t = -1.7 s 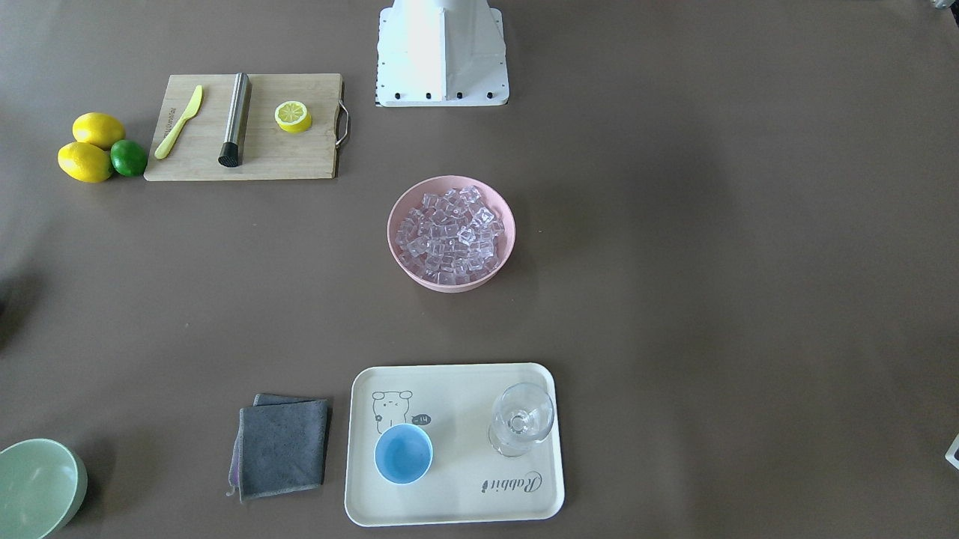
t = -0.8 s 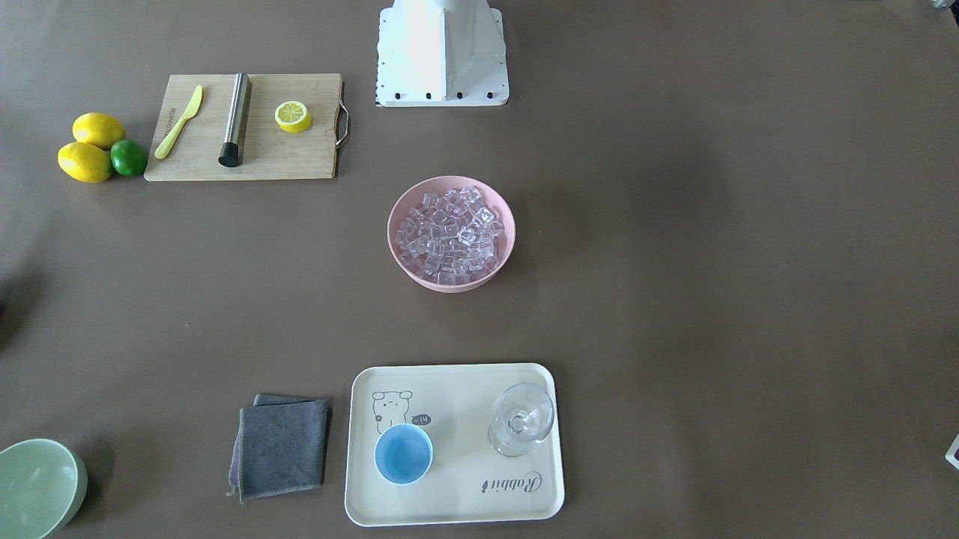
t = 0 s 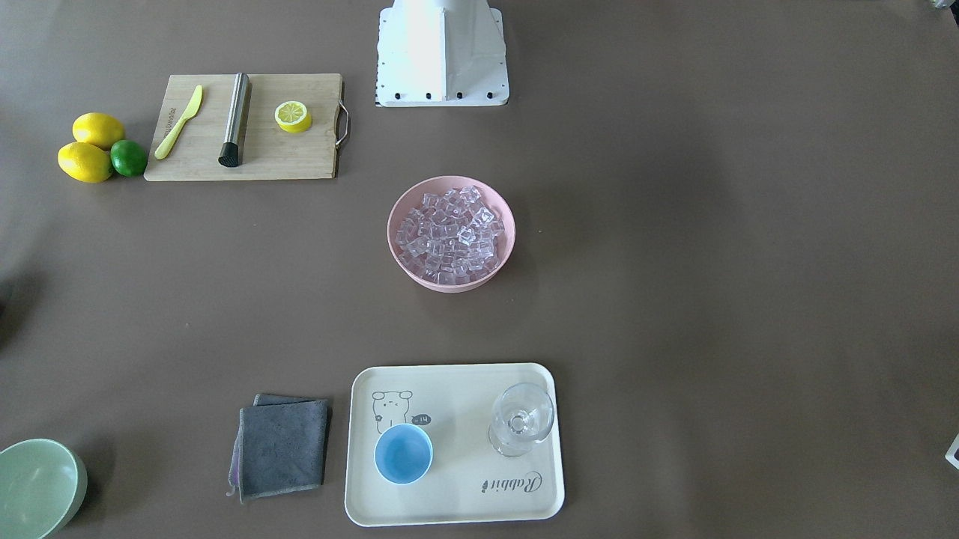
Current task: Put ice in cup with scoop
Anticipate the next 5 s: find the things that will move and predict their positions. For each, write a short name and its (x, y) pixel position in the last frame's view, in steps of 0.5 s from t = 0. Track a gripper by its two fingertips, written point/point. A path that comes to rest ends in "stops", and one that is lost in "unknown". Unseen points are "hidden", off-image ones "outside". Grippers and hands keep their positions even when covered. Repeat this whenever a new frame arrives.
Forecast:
robot's left gripper: outside outside/(939, 196) (958, 212)/(895, 192) (897, 211)/(838, 185) (858, 210)/(802, 180) (783, 218)/(737, 181) (724, 234)/(690, 191) (674, 243)/(650, 199) (621, 242)/(607, 199) (593, 235)/(583, 191) (575, 246)/(565, 204)
robot's right gripper: outside outside outside outside outside (0, 247)/outside (8, 251)/outside (4, 249)/outside (13, 238)/(2, 238) outside outside

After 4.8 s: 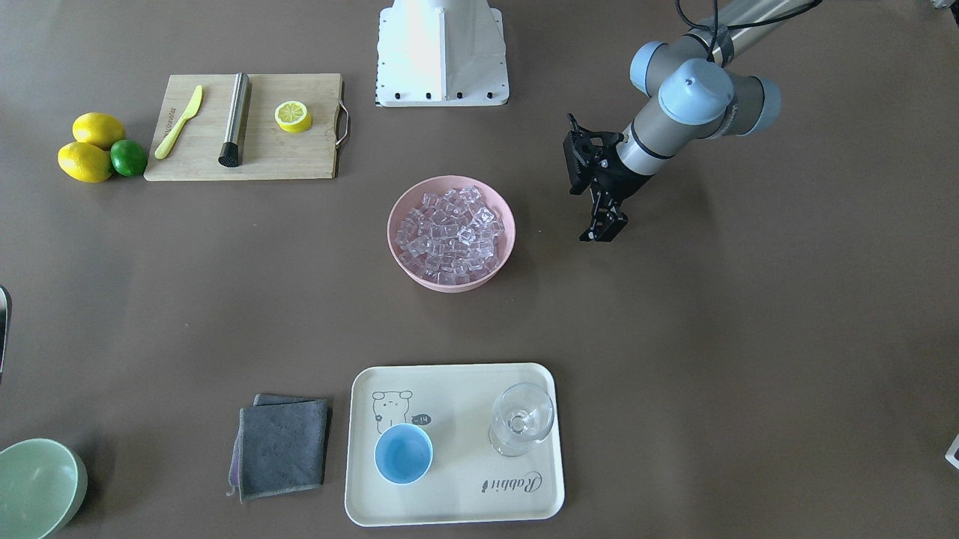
metal scoop: (2, 322) (89, 284) (177, 247) (251, 215) (297, 196) (343, 177) (365, 176) (375, 185) (385, 193) (394, 203) (403, 213)
robot's left gripper: (581, 243)/(571, 200) (570, 246)/(559, 205) (560, 245)/(550, 203) (552, 242)/(543, 200) (545, 249)/(536, 208) (515, 257)/(508, 216) (522, 262)/(513, 221) (526, 266)/(517, 224) (529, 268)/(515, 226) (521, 263)/(507, 220) (515, 259)/(502, 217)
robot's right gripper: outside (13, 202)/outside (106, 187)/(91, 198) (191, 153)/(180, 164) (242, 128)/(235, 140) (288, 109)/(282, 120) (305, 118)/(300, 130) (333, 134)/(330, 146) (346, 153)/(343, 165) (361, 165)/(358, 176) (355, 171)/(352, 181)

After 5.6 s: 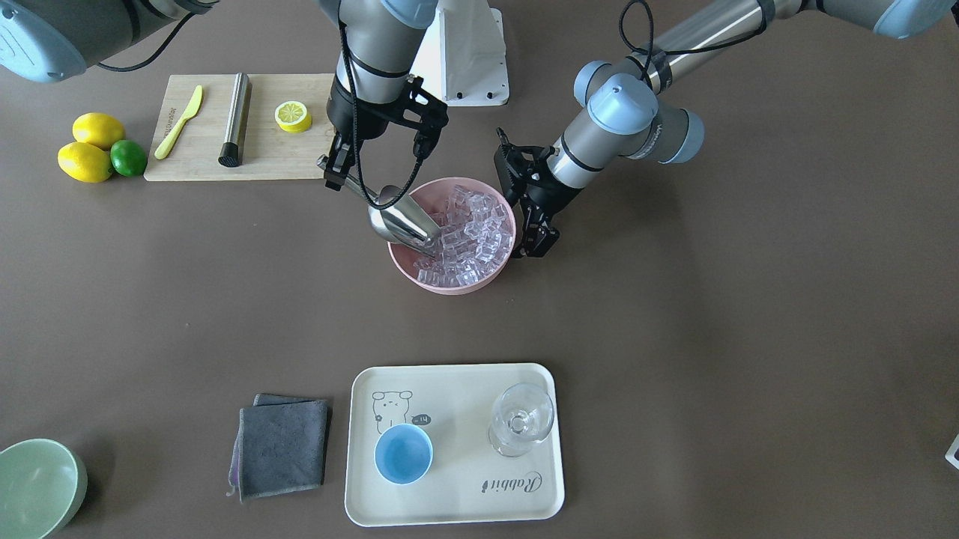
metal scoop: (400, 219) (400, 223) (399, 228) (398, 232) (398, 235) (397, 238) (399, 237) (401, 232) (395, 233) (389, 233) (368, 292)
clear ice cube: (468, 269) (465, 271) (462, 273) (462, 274) (468, 275) (473, 275) (483, 289) (499, 310) (518, 305) (536, 301) (542, 299)
small batch of ice cubes: (448, 246) (446, 248) (444, 250) (442, 253) (441, 256) (440, 260) (441, 259) (441, 253) (435, 255) (428, 256) (404, 317)
robot's right gripper: (339, 176)/(335, 186) (336, 187)/(332, 196) (337, 195)/(333, 204) (332, 203)/(326, 212) (334, 206)/(328, 215) (338, 206)/(332, 215) (343, 203)/(336, 212) (342, 198)/(335, 208) (339, 196)/(331, 207) (310, 203)/(302, 214) (262, 267)/(250, 278)

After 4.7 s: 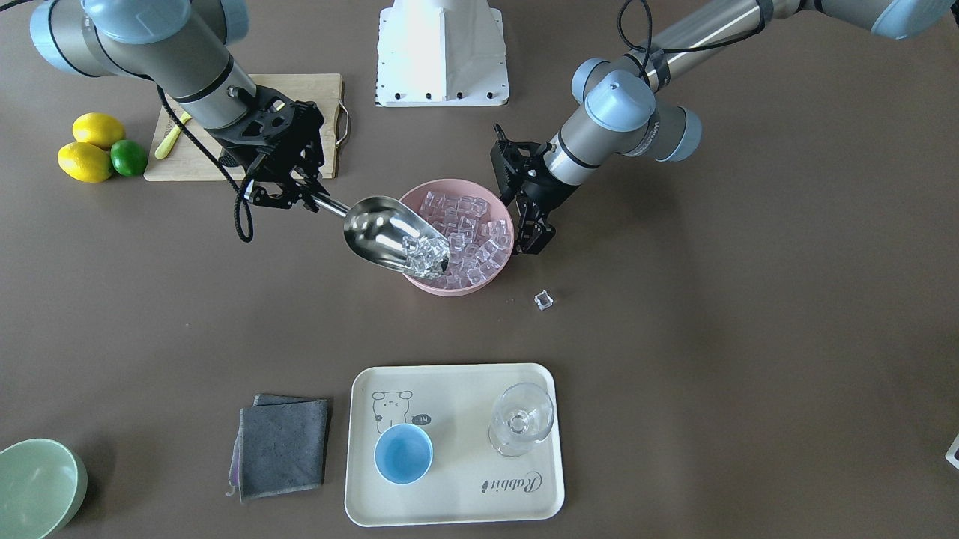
metal scoop: (387, 234) (358, 322) (330, 410) (326, 417) (325, 411) (306, 400) (216, 374) (126, 348) (53, 323) (18, 310) (12, 308)
small batch of ice cubes: (426, 256) (393, 348) (361, 440) (372, 453) (390, 454) (405, 455) stops
robot's left gripper: (510, 250)/(501, 208) (518, 234)/(511, 191) (535, 222)/(528, 178) (578, 220)/(563, 175) (635, 228)/(599, 186) (755, 246)/(700, 213) (948, 248)/(877, 231) outside outside outside outside
robot's right gripper: (291, 217)/(281, 228) (260, 296)/(247, 307) (277, 345)/(263, 356) (278, 341)/(266, 353) (267, 337)/(255, 349) (258, 333)/(246, 346) (226, 305)/(212, 316) (137, 256)/(120, 261) (73, 242)/(58, 242) (43, 239)/(30, 240) (34, 239)/(22, 239)

